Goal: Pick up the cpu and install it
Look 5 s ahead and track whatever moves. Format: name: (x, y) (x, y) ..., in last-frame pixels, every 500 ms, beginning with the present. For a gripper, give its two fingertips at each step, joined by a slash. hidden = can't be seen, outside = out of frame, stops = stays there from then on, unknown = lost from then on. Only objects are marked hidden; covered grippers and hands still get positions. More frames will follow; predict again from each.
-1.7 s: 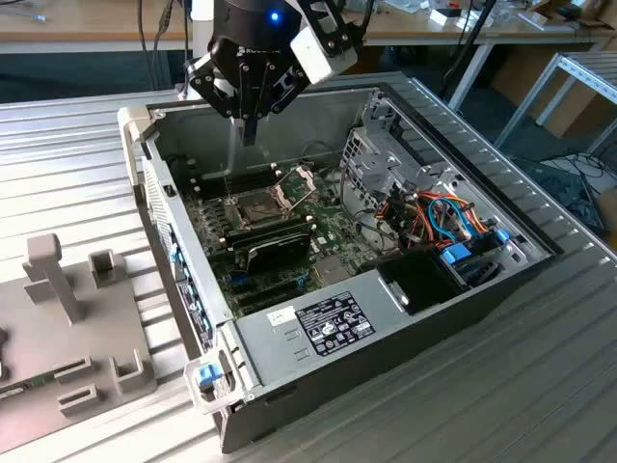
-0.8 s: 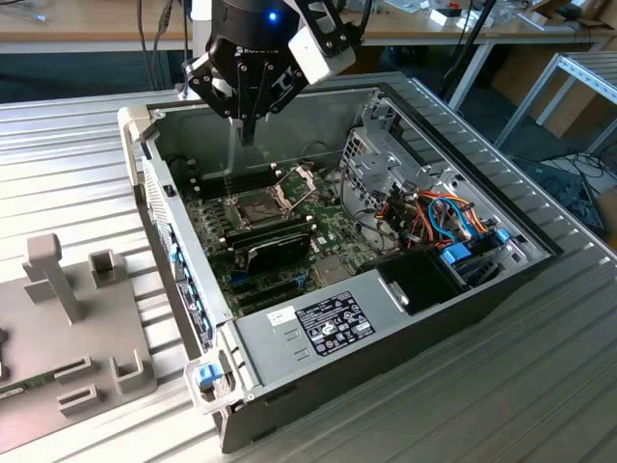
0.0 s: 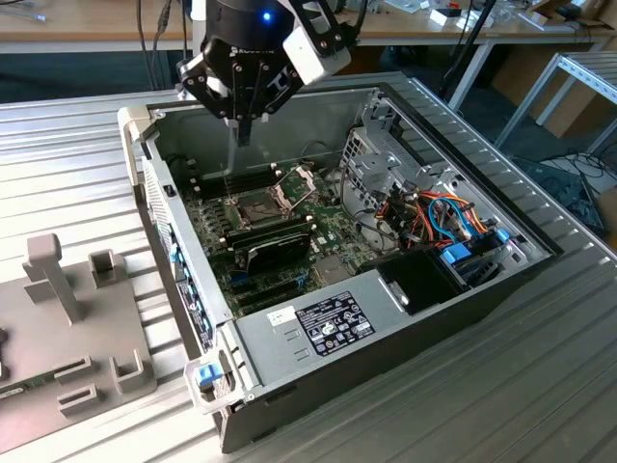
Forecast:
gripper: (242, 140)/(241, 140) (240, 141)/(239, 141) (238, 141)/(238, 141) (237, 141)/(236, 141) (234, 142)/(234, 142) (232, 142)/(232, 142) (230, 142)/(230, 142) (227, 143)/(227, 143) (224, 143)/(224, 143) (220, 144)/(220, 144) (217, 145)/(216, 145)

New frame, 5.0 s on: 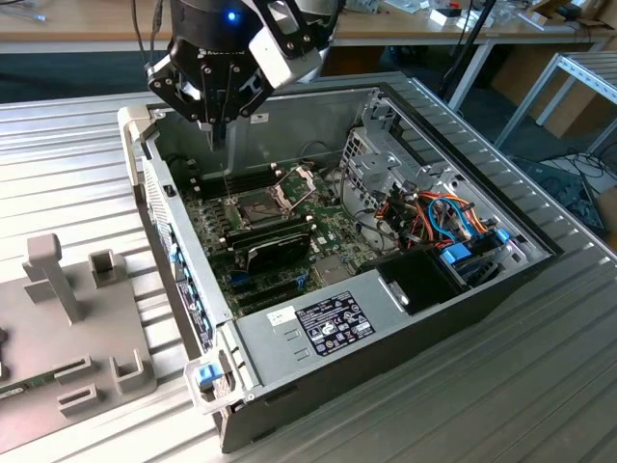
gripper: (217, 145)/(216, 145) (214, 145)/(213, 145) (211, 145)/(211, 145) (210, 146)/(209, 146) (208, 146)/(208, 146) (205, 146)/(204, 147) (201, 147)/(201, 147) (197, 148)/(197, 148) (194, 148)/(194, 148) (191, 149)/(191, 149) (188, 149)/(187, 149)

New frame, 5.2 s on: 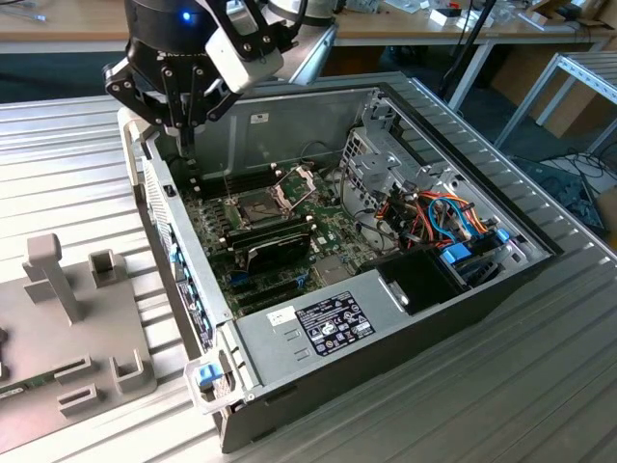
gripper: (187, 150)/(186, 150) (184, 150)/(183, 150) (180, 151)/(180, 151) (177, 151)/(176, 151) (172, 152)/(172, 152) (167, 153)/(166, 153) (161, 154)/(160, 154) (156, 155)/(155, 155) (150, 156)/(149, 156) (142, 157)/(141, 157) (134, 159)/(134, 159)

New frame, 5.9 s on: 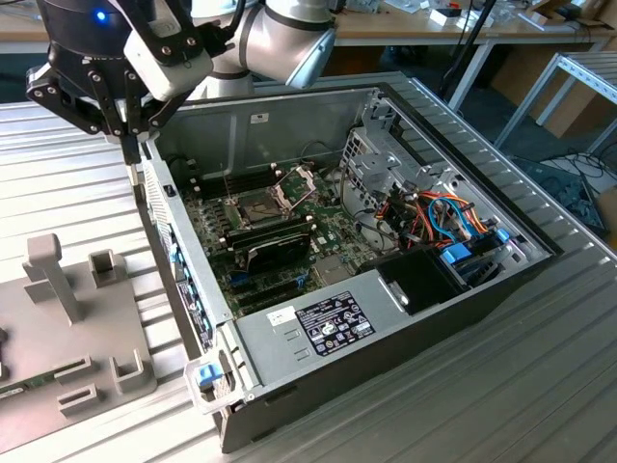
gripper: (133, 159)/(133, 159) (129, 159)/(128, 160) (119, 161)/(118, 161) (111, 163)/(110, 163) (110, 163)/(110, 163) (110, 163)/(110, 163) (107, 163)/(107, 163) (106, 163)/(105, 163) stops

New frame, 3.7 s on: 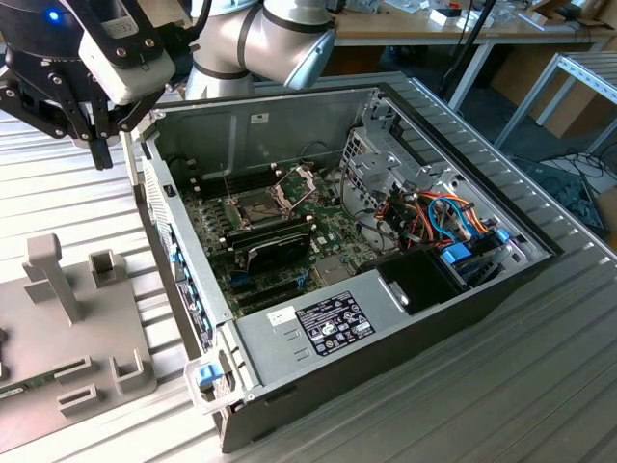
gripper: (106, 163)/(105, 163) (105, 164)/(104, 164) (103, 164)/(102, 164) (101, 164)/(101, 164) (100, 164)/(100, 164) (100, 164)/(99, 164) (99, 164)/(99, 165) (94, 165)/(93, 166) (85, 167)/(84, 167) (75, 169)/(75, 169) (69, 172)/(68, 172)

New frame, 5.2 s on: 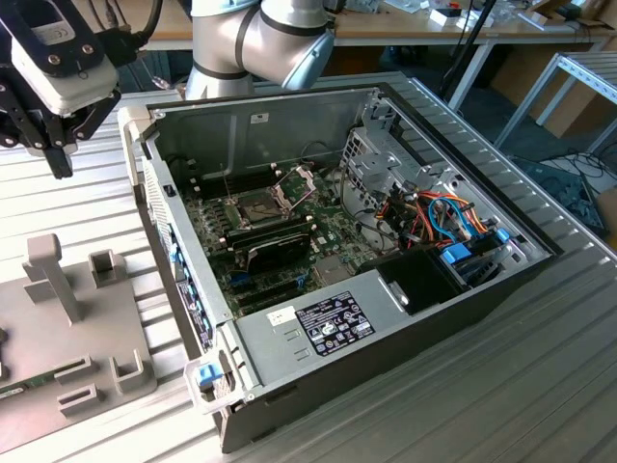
gripper: (66, 172)/(65, 172) (65, 172)/(65, 173) (65, 175)/(64, 175) (65, 178)/(64, 178) (65, 179)/(64, 179) (64, 179)/(63, 179) (61, 180)/(61, 180) (57, 181)/(56, 181) (57, 181)/(56, 181) (54, 182)/(53, 182) (43, 186)/(43, 186)

